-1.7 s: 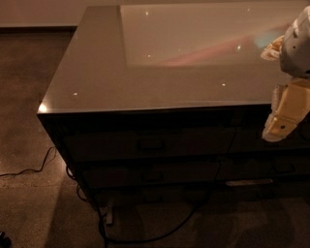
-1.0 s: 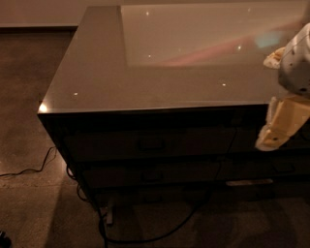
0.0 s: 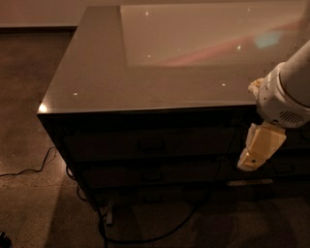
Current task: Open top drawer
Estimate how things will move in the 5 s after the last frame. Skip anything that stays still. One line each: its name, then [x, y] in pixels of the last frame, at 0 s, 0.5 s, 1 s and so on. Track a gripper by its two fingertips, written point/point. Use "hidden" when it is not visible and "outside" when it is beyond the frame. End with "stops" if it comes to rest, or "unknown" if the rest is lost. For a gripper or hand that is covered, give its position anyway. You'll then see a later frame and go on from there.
robot gripper: [243, 168]/[250, 88] [223, 171]/[234, 98] [203, 174]/[217, 108] [201, 176]/[216, 111] [198, 180]/[212, 119] [188, 184]/[203, 127] [178, 183]/[193, 128] [169, 182]/[182, 128] [167, 179]/[180, 126] [166, 176]/[179, 125] [165, 174]/[178, 123]

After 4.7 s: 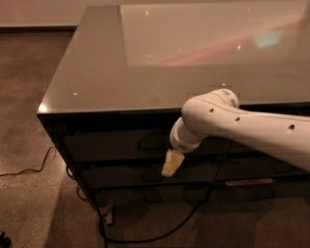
gray drawer with metal handle: [149, 144] [149, 144] [149, 144] [149, 144] [149, 144] [149, 146] [149, 148] [149, 151] [149, 152] [150, 155] [150, 158]
green chip bag: hidden hidden hidden hidden hidden hidden hidden [153, 117] [153, 118] [153, 123] [154, 126]
robot gripper: [166, 175]/[178, 124] [165, 173]/[178, 123] [165, 172]/[177, 122] [163, 171]/[176, 122] [164, 167]/[173, 125] [168, 157]/[172, 136] [170, 153]/[172, 141] [171, 154]/[172, 144] [171, 155]/[172, 146] [173, 160]/[174, 150] [174, 164]/[175, 154]

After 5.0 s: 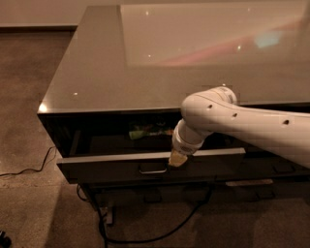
gray drawer with metal handle: [150, 158] [150, 159] [151, 159] [151, 160] [151, 160] [151, 160] [151, 160] [151, 160] [151, 160] [151, 163] [152, 172]
green chip bag: [154, 126] [154, 126] [154, 127] [154, 127] [154, 127] [154, 127] [154, 127] [154, 127] [154, 127] [154, 132] [155, 145]
robot gripper: [174, 164]/[175, 154] [176, 174]/[174, 146] [177, 183]/[173, 139] [178, 189]/[173, 132] [183, 187]/[172, 133] [187, 190]/[171, 137] [188, 193]/[170, 140] [187, 196]/[168, 143] [188, 201]/[168, 148] [184, 197]/[171, 156] [186, 196]/[178, 176]

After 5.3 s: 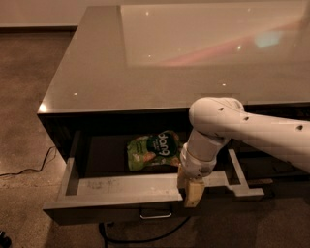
gray drawer with metal handle: [153, 178] [153, 177] [153, 176] [153, 176] [153, 177] [153, 178] [153, 179] [153, 179] [153, 178] [152, 175] [152, 168]
green chip bag: [155, 151] [155, 150] [155, 149] [155, 149] [155, 150] [155, 151] [155, 153] [155, 152] [155, 151] [155, 147] [155, 139]
robot gripper: [190, 205]/[181, 187] [188, 202]/[181, 184] [188, 201]/[181, 184] [188, 201]/[181, 184] [190, 204]/[182, 185] [194, 209]/[180, 180] [198, 215]/[174, 160] [198, 210]/[177, 160] [196, 202]/[182, 172] [192, 192]/[185, 179] [188, 180]/[184, 172]

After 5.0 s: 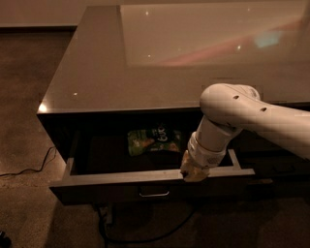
gray drawer with metal handle: [152, 168] [152, 171] [152, 175] [153, 178] [153, 182] [154, 186] stops
green chip bag: [155, 139] [155, 143] [155, 147] [155, 152] [155, 156] [156, 162] stops
robot gripper: [188, 180]/[184, 172] [190, 186]/[185, 178] [191, 193]/[186, 185] [193, 201]/[188, 192] [195, 209]/[189, 199] [198, 218]/[192, 207] [198, 217]/[192, 206] [207, 228]/[192, 195] [217, 244]/[187, 175] [213, 231]/[191, 181] [209, 219]/[195, 188]

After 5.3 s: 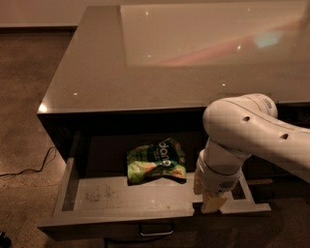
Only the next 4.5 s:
gray drawer with metal handle: [154, 186] [154, 186] [154, 186] [154, 187] [154, 188] [154, 189] [155, 192] [155, 194] stops
green chip bag: [156, 162] [156, 162] [156, 162] [156, 162] [156, 164] [156, 165] [157, 168] [157, 171] [157, 175] [157, 175]
robot gripper: [207, 211]/[197, 192] [204, 201]/[200, 198] [199, 199]/[195, 195] [195, 198]/[191, 195] [194, 202]/[190, 199] [192, 206]/[188, 203] [197, 210]/[193, 207] [202, 215]/[199, 212] [208, 219]/[204, 216] [209, 219]/[205, 217]

